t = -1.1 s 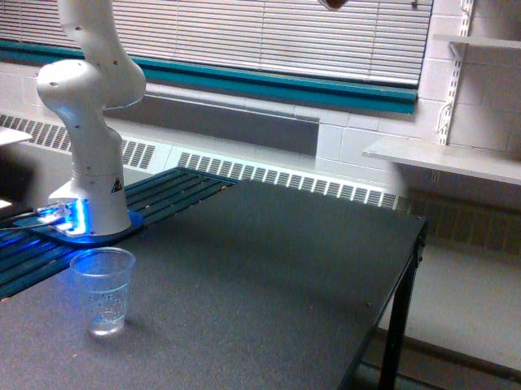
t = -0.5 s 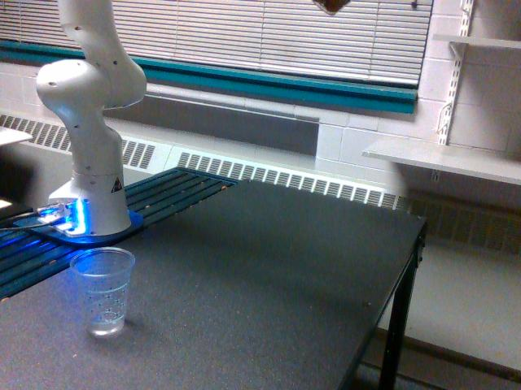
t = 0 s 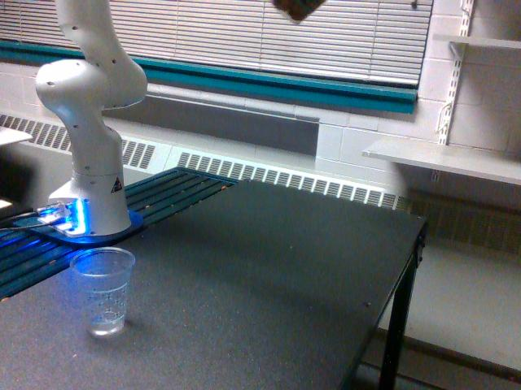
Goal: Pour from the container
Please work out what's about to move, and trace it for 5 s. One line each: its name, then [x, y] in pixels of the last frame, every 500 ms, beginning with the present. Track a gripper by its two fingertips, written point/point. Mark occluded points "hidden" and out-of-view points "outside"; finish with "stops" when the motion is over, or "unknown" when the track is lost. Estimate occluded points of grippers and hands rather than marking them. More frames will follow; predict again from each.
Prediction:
clear glass container: [300, 5] [241, 20] [177, 54] [132, 89] [100, 120] [78, 144] [71, 159] [71, 170] [61, 176] [56, 181] [54, 186]
brown almonds: [298, 7] [228, 27] [156, 69] [112, 109] [81, 138] [61, 158] [55, 169] [54, 178] [47, 182] [44, 187] [43, 192]
gripper: outside [241, 13]/[246, 15] [172, 57]/[177, 59] [128, 107]/[133, 108] [99, 132]/[104, 133] [71, 158]/[76, 159] [72, 170]/[75, 170] [69, 179]/[72, 179] [58, 183]/[62, 183] [55, 187]/[58, 188] [54, 192]/[57, 192]

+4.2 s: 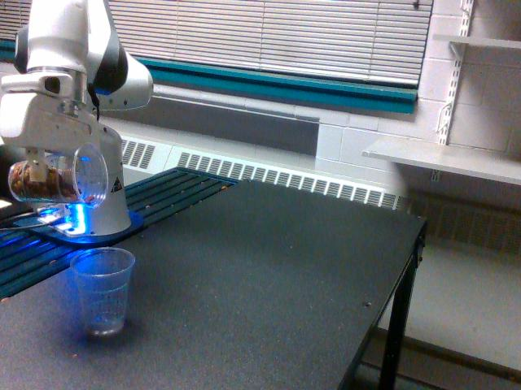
clear glass container: [58, 178] [55, 183] [53, 188] [50, 193] [49, 193] [48, 193] [46, 193] [44, 192] [42, 189] [40, 187] [39, 185]
brown almonds: [45, 184] [43, 189] [42, 194] [41, 199] [42, 201] [42, 203] [61, 235] [77, 262] [89, 282] [102, 302] [109, 314]
gripper: [56, 184]/[59, 185] [55, 189]/[58, 190] [53, 194]/[56, 194] [50, 198]/[52, 199] [51, 199]/[54, 199] [49, 198]/[51, 198] [45, 198]/[47, 198] [46, 197]/[48, 198] [45, 196]/[47, 197] [39, 193]/[41, 193] [35, 183]/[36, 184]

